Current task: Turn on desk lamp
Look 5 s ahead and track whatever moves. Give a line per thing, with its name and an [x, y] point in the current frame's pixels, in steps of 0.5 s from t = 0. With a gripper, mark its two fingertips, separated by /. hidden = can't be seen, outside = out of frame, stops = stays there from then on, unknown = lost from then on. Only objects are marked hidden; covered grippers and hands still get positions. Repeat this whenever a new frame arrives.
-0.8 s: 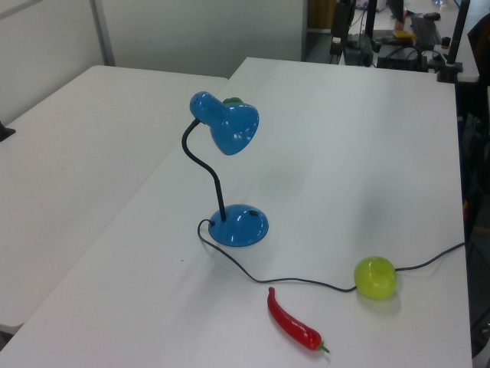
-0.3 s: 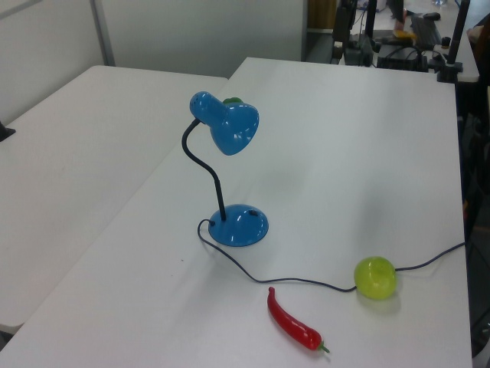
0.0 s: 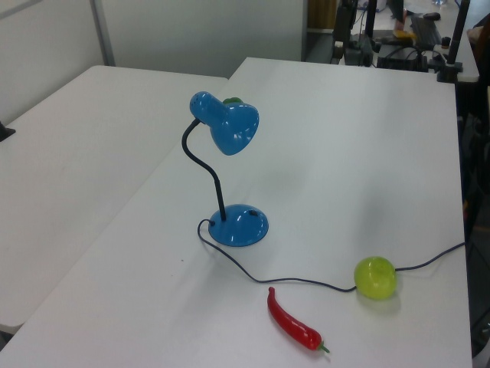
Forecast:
gripper: [343, 47]/[337, 57] [342, 50]/[338, 59] [341, 62]/[340, 64] [343, 77]/[343, 77] [333, 101]/[333, 102] [314, 139]/[314, 139] [296, 170]/[296, 170] [276, 187]/[276, 187] [261, 196]/[261, 196] [254, 205]/[254, 206] [251, 209]/[251, 209]

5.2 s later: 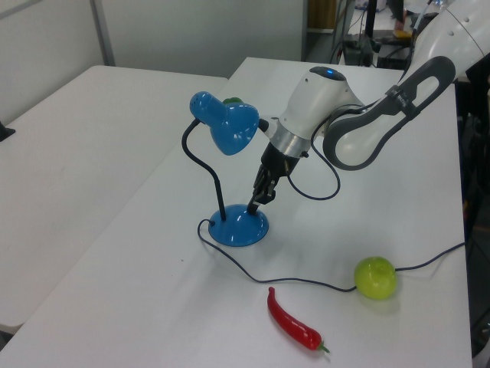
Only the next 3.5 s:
gripper: [251, 210]/[251, 210] [248, 211]/[248, 211] [247, 211]/[247, 211] [266, 192]/[266, 192] [311, 164]/[312, 170] [344, 111]/[342, 126] [356, 76]/[346, 88] [347, 58]/[336, 70]

